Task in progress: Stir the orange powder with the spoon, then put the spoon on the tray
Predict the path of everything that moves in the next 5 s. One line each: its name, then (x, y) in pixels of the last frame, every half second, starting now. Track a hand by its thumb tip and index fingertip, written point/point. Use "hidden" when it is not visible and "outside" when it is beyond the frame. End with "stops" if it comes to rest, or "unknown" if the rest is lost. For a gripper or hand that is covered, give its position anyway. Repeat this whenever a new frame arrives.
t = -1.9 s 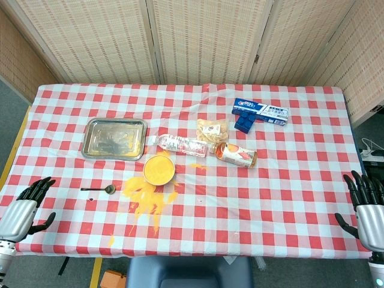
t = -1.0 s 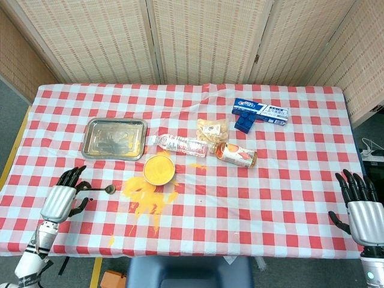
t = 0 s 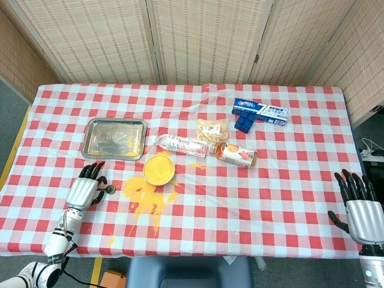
dark metal spoon: (100, 190) (100, 190) (99, 190) (98, 189) (104, 181) (124, 166) (147, 167) (151, 169) (151, 168) (151, 171) (152, 177)
left robot hand: (103, 191)/(106, 183) (103, 192)/(105, 186) (103, 192)/(104, 187) (102, 190)/(103, 186) (108, 182)/(109, 179) (128, 168)/(128, 164) (151, 170)/(152, 166) (152, 170)/(154, 166) (137, 166)/(140, 162) (133, 169)/(135, 166) (135, 185)/(138, 181)

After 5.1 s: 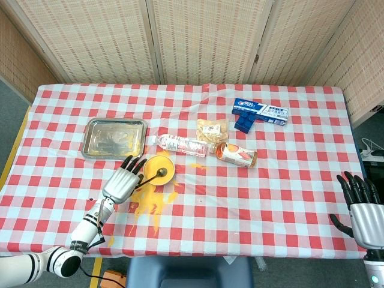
dark metal spoon: (152, 178) (157, 181) (162, 182) stops
left robot hand: (136, 188)/(139, 184) (147, 191)/(150, 188) (155, 195)/(160, 190) (158, 196)/(166, 185) (159, 203)/(164, 191) (164, 202)/(168, 193) (167, 199)/(171, 191) (167, 196)/(168, 190) stops

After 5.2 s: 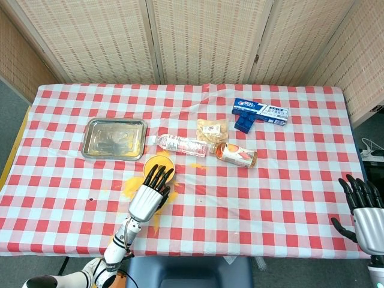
dark metal spoon: (164, 182) (164, 182) (164, 182) (163, 180) (160, 176) (157, 175) (154, 173) (152, 166) (154, 167) (153, 172) (150, 170)
left robot hand: (167, 194)/(169, 190) (169, 194)/(170, 190) (169, 194)/(171, 189) (168, 189)/(168, 184) (162, 181)/(162, 177) (157, 177)/(157, 173) (152, 172)/(152, 169) (149, 165)/(148, 161) (151, 167)/(151, 164) (150, 172)/(150, 169) (145, 169)/(144, 166)

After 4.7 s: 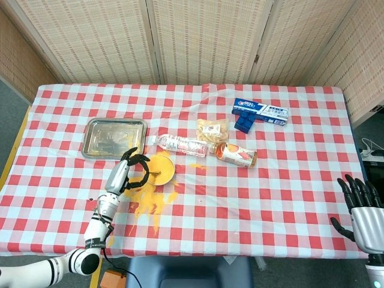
dark metal spoon: (152, 173) (150, 168) (150, 164) (150, 164) (150, 163) (150, 168) (150, 165) (151, 164) (154, 172) (156, 177) (155, 172)
left robot hand: (148, 173)/(148, 170) (144, 167)/(143, 164) (144, 163)/(144, 160) (146, 164)/(146, 161) (146, 165)/(145, 162) (147, 169)/(146, 166) (146, 166)/(145, 163) (146, 165)/(146, 162) (150, 173)/(149, 170) (152, 176)/(151, 173) (147, 170)/(147, 167)

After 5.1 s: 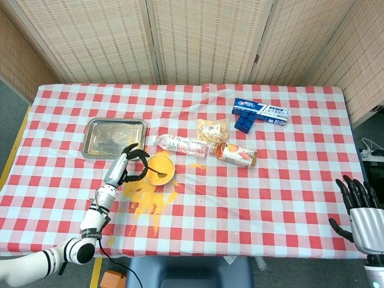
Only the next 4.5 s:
dark metal spoon: (154, 171) (151, 161) (154, 166) (142, 154) (123, 138) (109, 130) (114, 133) (114, 137) (115, 143) (115, 143)
left robot hand: (146, 168)/(146, 165) (145, 160)/(145, 157) (149, 166)/(148, 163) (136, 154)/(136, 151) (117, 136)/(117, 133) (103, 128)/(102, 125) (108, 130)/(108, 125) (104, 129)/(103, 118) (104, 131)/(97, 109) (94, 185)/(94, 155)
right robot hand: (331, 219)/(337, 180) (331, 219)/(337, 180) (330, 220)/(337, 181) (331, 219)/(337, 180) (333, 216)/(340, 177) (334, 215)/(342, 176) (336, 215)/(345, 176) (337, 215)/(347, 176) (336, 215)/(344, 176) (329, 219)/(335, 180)

